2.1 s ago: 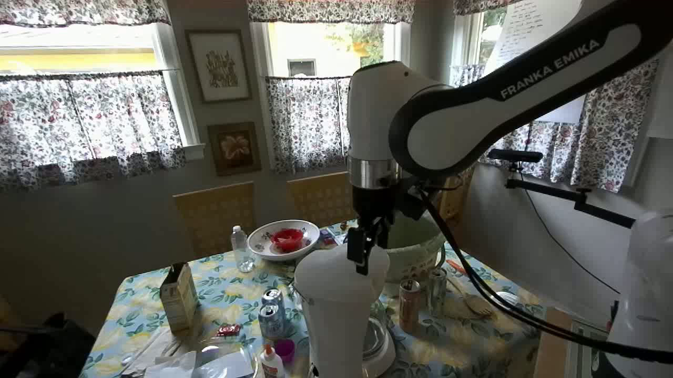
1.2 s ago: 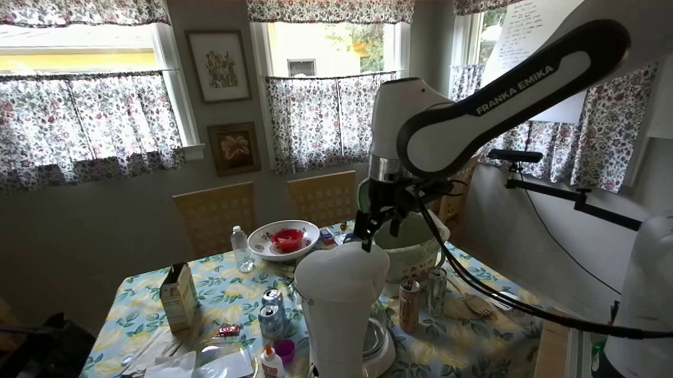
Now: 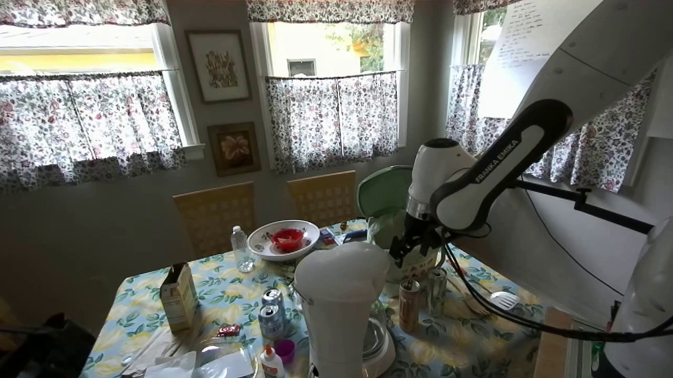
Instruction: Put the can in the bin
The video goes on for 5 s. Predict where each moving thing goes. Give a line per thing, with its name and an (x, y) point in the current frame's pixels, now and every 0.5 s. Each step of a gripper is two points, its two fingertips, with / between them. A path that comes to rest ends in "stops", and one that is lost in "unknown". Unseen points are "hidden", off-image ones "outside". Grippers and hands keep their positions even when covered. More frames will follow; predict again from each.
slim orange can: (409, 306) (409, 306) (409, 306) (408, 305) (407, 305) (401, 297) (406, 276) (408, 253) (408, 230) (408, 210) (397, 223)
gripper: (421, 254)/(398, 265) (425, 266)/(405, 279) (424, 273)/(406, 287) (419, 275)/(402, 290) (410, 279)/(400, 289) (405, 272)/(394, 282) (410, 249)/(398, 258) (418, 218)/(403, 225) (428, 188)/(412, 194) (421, 186)/(406, 190) (409, 200)/(394, 203)

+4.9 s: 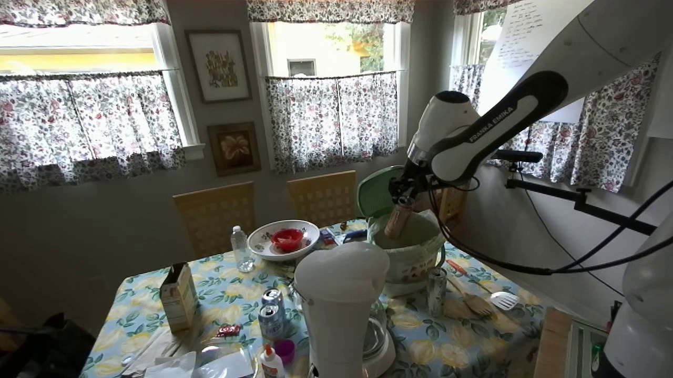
slim orange can: (397, 219) (396, 248) hidden hidden hidden hidden hidden hidden hidden hidden hidden
gripper: (410, 198)/(395, 201) (404, 206)/(386, 210) (400, 205)/(376, 209) (398, 203)/(373, 206) (408, 188)/(381, 185) (418, 179)/(391, 169) (422, 172)/(399, 158) (422, 173)/(402, 156) (407, 175)/(391, 157) (406, 182)/(388, 165) (411, 185)/(393, 170)

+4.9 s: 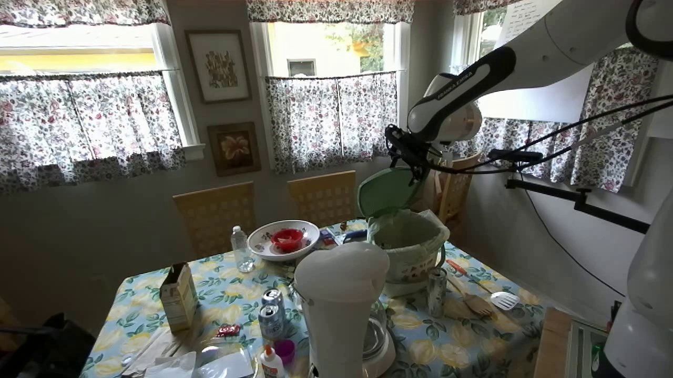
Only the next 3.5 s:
green bin lid: (389, 192) (395, 197) (400, 205) (405, 226) stops
gripper: (410, 184)/(393, 169) (410, 191)/(391, 177) (413, 206)/(390, 195) (418, 216)/(391, 209) (428, 212)/(398, 212) (432, 200)/(403, 204) (426, 193)/(402, 200) (425, 192)/(401, 200)

